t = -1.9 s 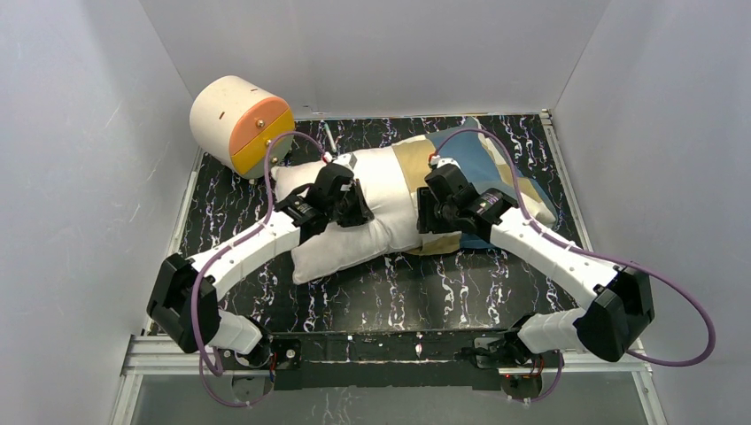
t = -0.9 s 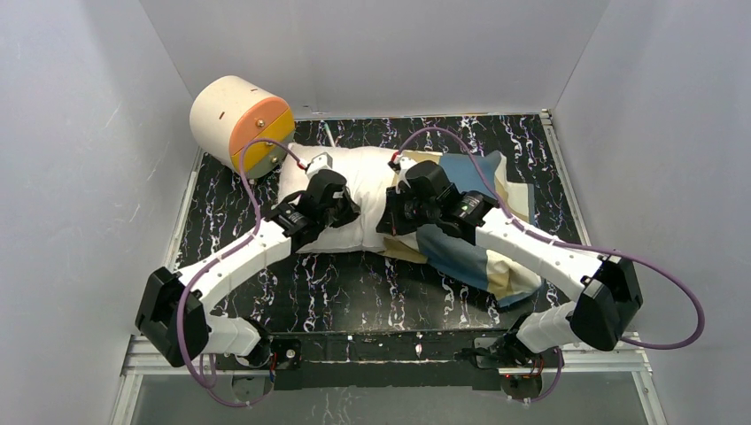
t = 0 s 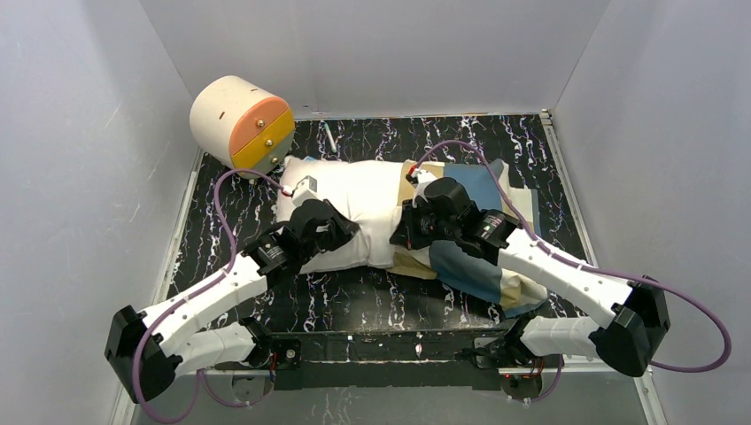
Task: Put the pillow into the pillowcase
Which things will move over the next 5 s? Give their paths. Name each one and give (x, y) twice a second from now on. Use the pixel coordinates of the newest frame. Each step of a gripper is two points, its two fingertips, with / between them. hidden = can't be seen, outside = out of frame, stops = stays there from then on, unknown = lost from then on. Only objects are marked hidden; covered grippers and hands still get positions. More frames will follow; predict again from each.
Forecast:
white pillow: (352, 216) (346, 223) (341, 226) (340, 227) (340, 227) (345, 229) (351, 231) stops
blue and tan pillowcase: (468, 231) (468, 231) (466, 234) (465, 235) (466, 232) (462, 218) (458, 204) (460, 202) (463, 201) stops
robot's left gripper: (354, 227)/(357, 226) (354, 236)/(357, 236) (350, 197)/(379, 196) (324, 193)/(356, 187) (339, 206)/(346, 204) (345, 202)/(347, 201) (349, 202)/(351, 202) (337, 203)/(359, 196) (325, 195)/(355, 189) (343, 196)/(345, 196) (343, 195)/(345, 194)
robot's right gripper: (391, 239)/(391, 239) (384, 231)/(384, 231) (386, 198)/(401, 196) (384, 159)/(405, 156) (386, 171)/(403, 167) (394, 166)/(394, 166) (379, 163)/(379, 163) (376, 156)/(382, 154) (382, 159)/(396, 152) (374, 143)/(374, 143) (373, 162)/(382, 156)

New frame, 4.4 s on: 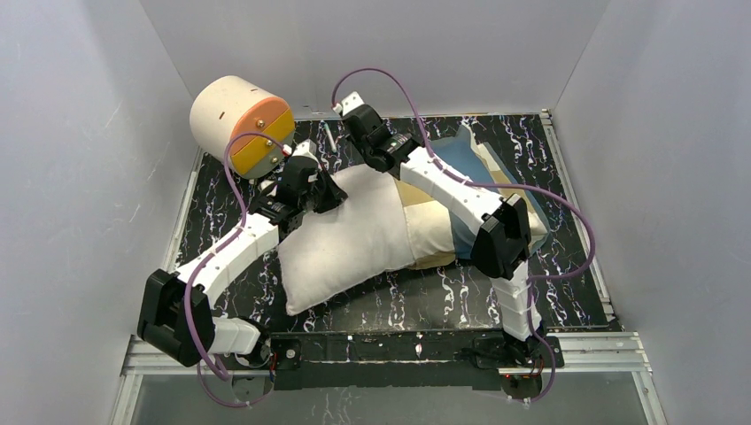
white pillow: (351, 232) (351, 233) (351, 234) (351, 234) (352, 238) (355, 244) (359, 251) (355, 251) (395, 247) (422, 244) (429, 243)
blue and tan pillowcase: (465, 200) (466, 200) (466, 200) (466, 200) (454, 195) (443, 184) (436, 172) (429, 170) (408, 170) (393, 171) (387, 171)
robot's left gripper: (343, 196)/(345, 196) (343, 195)/(345, 195) (343, 197)/(345, 196) (343, 197)/(345, 197) (343, 191)/(345, 190) (350, 189)/(352, 188) (363, 196)/(381, 191) (308, 193)/(334, 190) (353, 224)/(362, 223) (378, 218)/(396, 218) (340, 214)/(357, 210)
robot's right gripper: (379, 147)/(379, 147) (370, 160)/(378, 154) (385, 163)/(395, 155) (387, 160)/(398, 152) (373, 159)/(373, 159) (348, 169)/(348, 169) (343, 157)/(364, 151) (394, 219)/(416, 221) (425, 191)/(439, 193) (429, 156)/(454, 157) (387, 203)/(416, 196)

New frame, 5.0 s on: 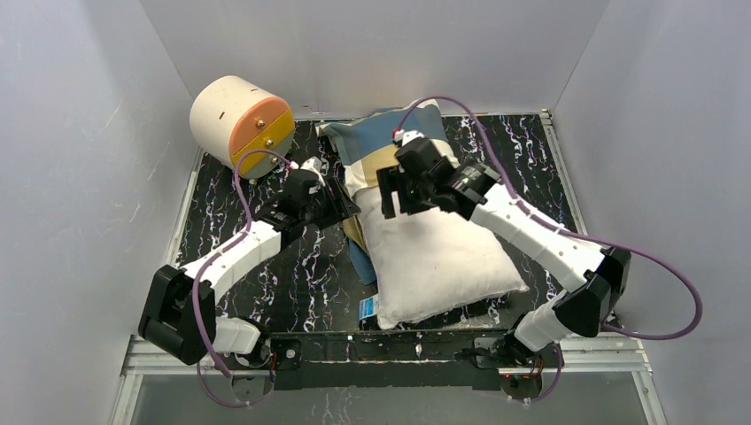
white pillow: (429, 243) (432, 243) (434, 216) (430, 210) (426, 204) (423, 197) (423, 210) (410, 225) (410, 225) (414, 200) (419, 174)
blue and tan pillowcase: (387, 171) (387, 171) (375, 162) (375, 159) (376, 156) (377, 153) (365, 155) (359, 170) (359, 170) (361, 168) (363, 165)
robot's left gripper: (341, 215)/(357, 211) (357, 223)/(360, 222) (349, 215)/(351, 215) (339, 237)/(362, 235) (339, 229)/(349, 229) (356, 206)/(358, 206) (344, 247)/(346, 246) (333, 221)/(353, 227) (390, 213)/(405, 245) (418, 241)/(420, 248) (412, 160)/(415, 162)
robot's right gripper: (385, 208)/(415, 201) (400, 229)/(400, 229) (412, 179)/(412, 179) (400, 169)/(400, 169) (396, 165)/(396, 165) (408, 150)/(408, 150) (393, 172)/(393, 172) (396, 179)/(420, 178) (455, 184)/(483, 194) (468, 195)/(492, 208) (476, 191)/(498, 206)

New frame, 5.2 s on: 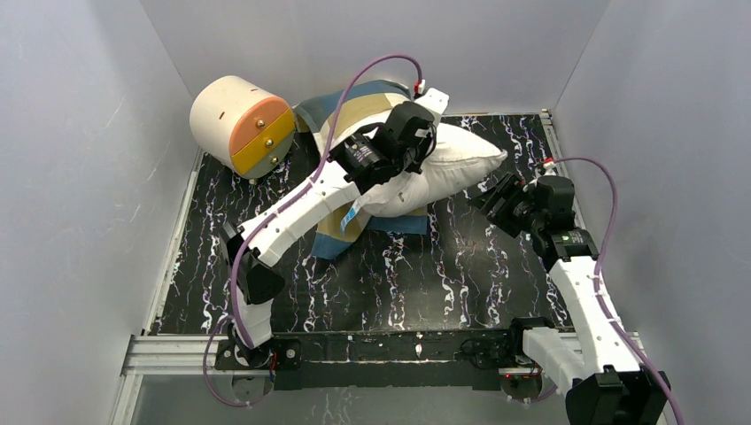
white pillow: (420, 166) (419, 159) (416, 153) (413, 166) (410, 187) (408, 206) (412, 215) (414, 216) (413, 223) (418, 240) (427, 261)
blue and tan pillowcase: (364, 164) (363, 162) (362, 162) (371, 161) (385, 160) (395, 161) (395, 166) (395, 167) (394, 165) (399, 177) (409, 199)
robot's left gripper: (409, 147)/(412, 149) (401, 130)/(404, 132) (398, 127)/(401, 128) (389, 128)/(392, 129) (373, 160)/(376, 162) (380, 182)/(400, 193) (389, 133)/(412, 153) (400, 126)/(414, 141) (402, 137)/(404, 138) (411, 161)/(413, 162) (408, 174)/(420, 180)
robot's right gripper: (471, 201)/(488, 215) (449, 208)/(463, 218) (414, 205)/(428, 210) (440, 198)/(440, 198) (481, 206)/(481, 206) (491, 184)/(504, 193) (474, 171)/(492, 184) (451, 192)/(468, 203) (446, 189)/(455, 195) (445, 174)/(445, 174) (452, 171)/(459, 176)

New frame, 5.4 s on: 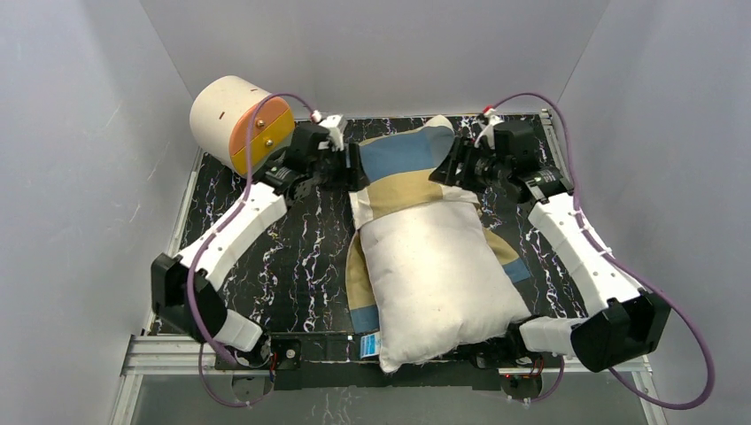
white pillow: (434, 276) (434, 276) (432, 264) (432, 222) (420, 223) (418, 227) (423, 224) (426, 228) (422, 232) (420, 235) (424, 238)
blue and tan pillowcase: (417, 215) (413, 215) (406, 204) (368, 182) (356, 180) (354, 183) (353, 185) (352, 185) (351, 184) (356, 179) (363, 176)
robot's left gripper: (346, 180)/(367, 184) (329, 242)/(353, 242) (351, 241)/(353, 241) (354, 202)/(355, 202) (352, 232)/(357, 232) (345, 171)/(372, 177) (363, 151)/(390, 166) (371, 136)/(397, 153) (389, 144)/(395, 149) (418, 139)/(420, 140) (435, 177)/(437, 178)
robot's right gripper: (432, 176)/(451, 180) (381, 231)/(415, 223) (395, 223)/(395, 223) (400, 158)/(400, 158) (377, 177)/(395, 180) (434, 142)/(461, 144) (427, 166)/(440, 169) (427, 169)/(427, 169) (422, 173)/(422, 173) (416, 170)/(416, 170) (429, 171)/(429, 171)

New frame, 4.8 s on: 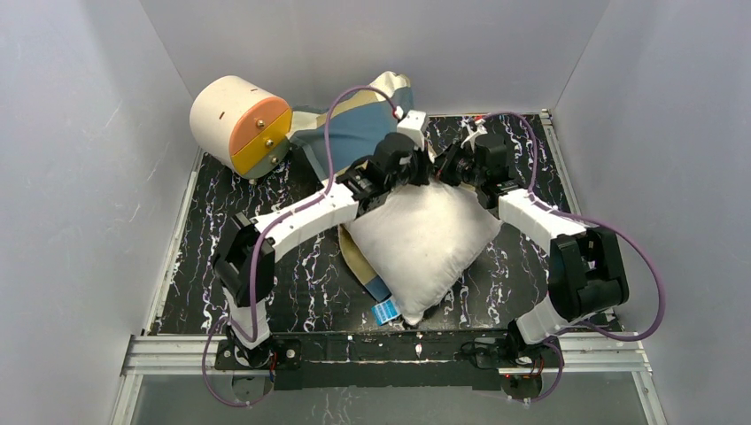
white pillow: (420, 237) (426, 236) (426, 234) (418, 232) (428, 199) (439, 165) (436, 209) (433, 256) (430, 302) stops
blue and tan pillowcase: (361, 175) (366, 181) (372, 180) (373, 175) (366, 172) (355, 163) (354, 189) (353, 217) (352, 245) stops
robot's left gripper: (432, 166)/(434, 167) (433, 178)/(446, 184) (334, 196)/(358, 197) (345, 236)/(352, 235) (360, 180)/(362, 179) (409, 186)/(412, 187) (395, 188)/(416, 196) (366, 174)/(392, 183) (373, 176)/(396, 192) (409, 192)/(426, 216) (411, 197)/(414, 201)
robot's right gripper: (422, 166)/(422, 166) (437, 173)/(444, 176) (402, 174)/(430, 172) (370, 211)/(395, 201) (395, 143)/(395, 143) (407, 133)/(407, 133) (439, 216)/(439, 216) (409, 259)/(409, 259) (379, 247)/(398, 235) (439, 209)/(466, 213) (436, 239)/(448, 245)

